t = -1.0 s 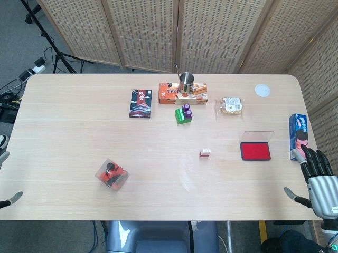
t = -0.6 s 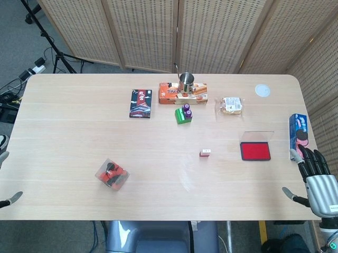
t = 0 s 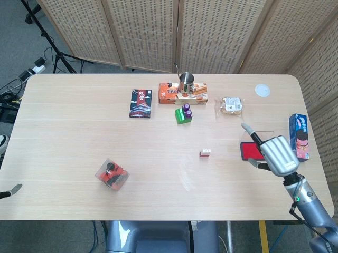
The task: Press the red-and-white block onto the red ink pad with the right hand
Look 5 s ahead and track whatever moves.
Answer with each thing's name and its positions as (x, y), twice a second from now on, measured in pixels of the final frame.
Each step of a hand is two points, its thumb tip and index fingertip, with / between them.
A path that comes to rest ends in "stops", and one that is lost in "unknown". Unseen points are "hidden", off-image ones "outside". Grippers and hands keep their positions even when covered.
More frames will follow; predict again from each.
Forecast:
red-and-white block: (205, 153) (205, 153) (205, 153) (205, 153) (205, 153) (205, 153) (205, 153) (205, 153) (207, 151) (221, 142) (248, 141)
left robot hand: (22, 184)/(4, 142) (24, 182)/(11, 143) (25, 182)/(12, 143) (25, 183)/(12, 143) (24, 182)/(11, 143) (23, 182)/(10, 143) (23, 182)/(9, 142) (23, 182)/(9, 142) (23, 182)/(10, 142) (25, 183)/(14, 143) (27, 183)/(15, 144)
right robot hand: (249, 159)/(242, 124) (229, 158)/(222, 138) (221, 155)/(218, 144) (212, 157)/(210, 146) (209, 155)/(207, 146) (207, 155)/(205, 146) (207, 155)/(205, 148) (206, 154)/(205, 149) (208, 152)/(207, 147) (223, 143)/(222, 138) (249, 143)/(248, 138)

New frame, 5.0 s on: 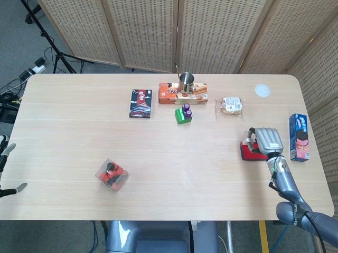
red-and-white block: (248, 141) (256, 146) (257, 147) (258, 147) (257, 148) (257, 148) (256, 143) (242, 144) (230, 151) (229, 154) (229, 155)
right robot hand: (249, 143)/(248, 138) (256, 148)/(256, 143) (257, 149)/(257, 144) (258, 149)/(258, 144) (257, 149)/(257, 144) (257, 149)/(257, 144) (257, 145)/(257, 140) (244, 146)/(244, 141) (232, 153)/(231, 148) (231, 156)/(230, 151) (231, 156)/(230, 151)

